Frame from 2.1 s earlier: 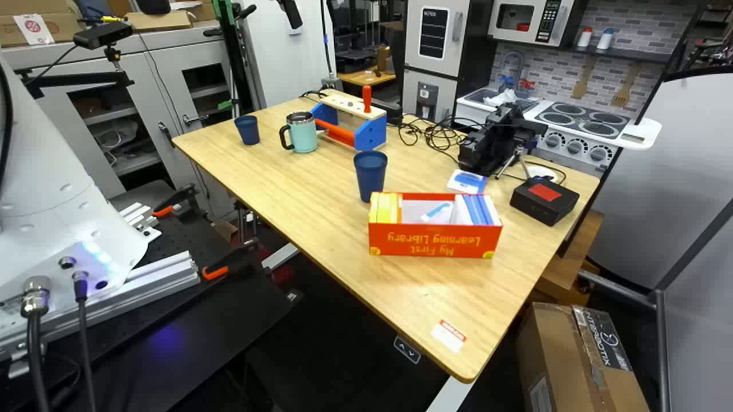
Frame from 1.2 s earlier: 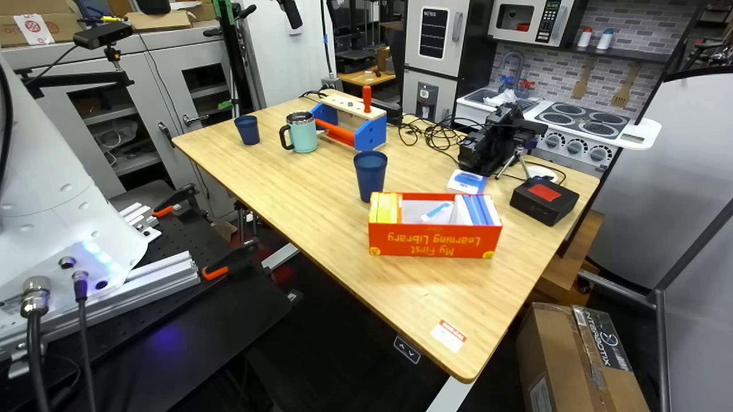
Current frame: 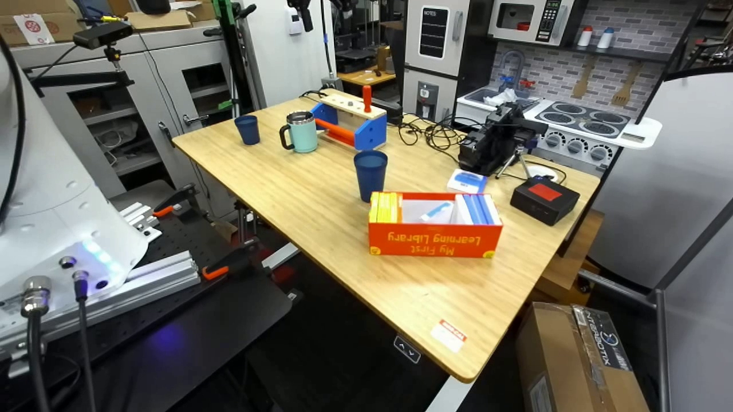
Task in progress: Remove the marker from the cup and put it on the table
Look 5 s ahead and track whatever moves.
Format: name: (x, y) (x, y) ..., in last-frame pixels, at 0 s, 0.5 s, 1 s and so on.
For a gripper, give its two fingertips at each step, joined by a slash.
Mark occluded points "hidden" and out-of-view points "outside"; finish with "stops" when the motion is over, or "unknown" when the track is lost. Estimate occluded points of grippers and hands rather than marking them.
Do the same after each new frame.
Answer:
gripper: (347, 31)/(312, 30) (352, 53)/(321, 50) (354, 52)/(323, 49) (329, 85)/(305, 79) (312, 96)/(296, 86) (309, 95)/(294, 85) (305, 95)/(290, 86) stops

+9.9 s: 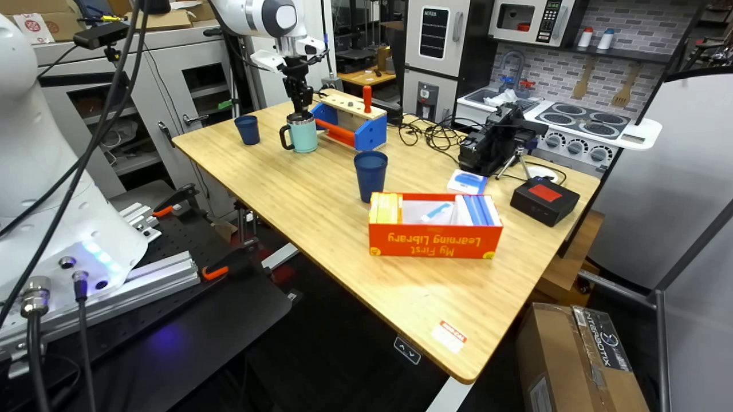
mint green mug with black handle: (300, 133) (302, 132) (304, 132) (306, 131) (310, 131) (309, 130) (305, 129) (297, 129) (288, 129) stops
gripper: (305, 116)/(299, 112) (314, 122)/(306, 118) (313, 120)/(310, 118) (315, 118)/(312, 116) (319, 116)/(316, 114) (320, 116)/(317, 114) (319, 115)/(316, 113) (287, 116)/(284, 114) stops

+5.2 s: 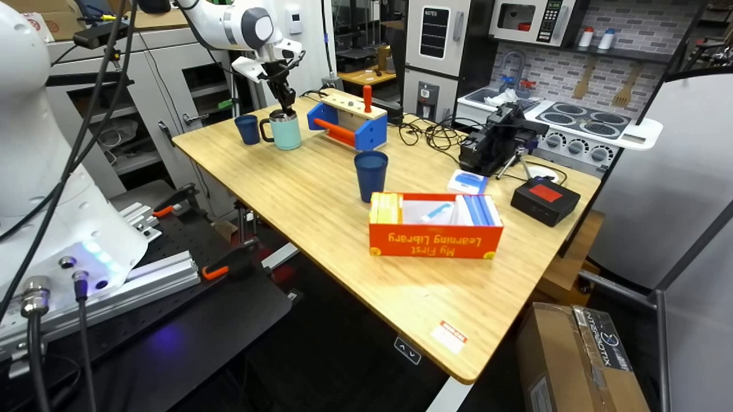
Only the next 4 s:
black and white marker: (286, 127) (289, 120) (287, 98) (272, 137) (278, 166) (289, 167) (297, 159) (297, 157) (296, 164)
gripper: (290, 114)/(287, 113) (295, 107)/(292, 105) (291, 81)/(289, 79) (271, 124)/(271, 121) (291, 171)/(292, 167) (308, 164)/(308, 160) (305, 149)/(303, 138) (286, 139)/(281, 124) (261, 120)/(257, 106)

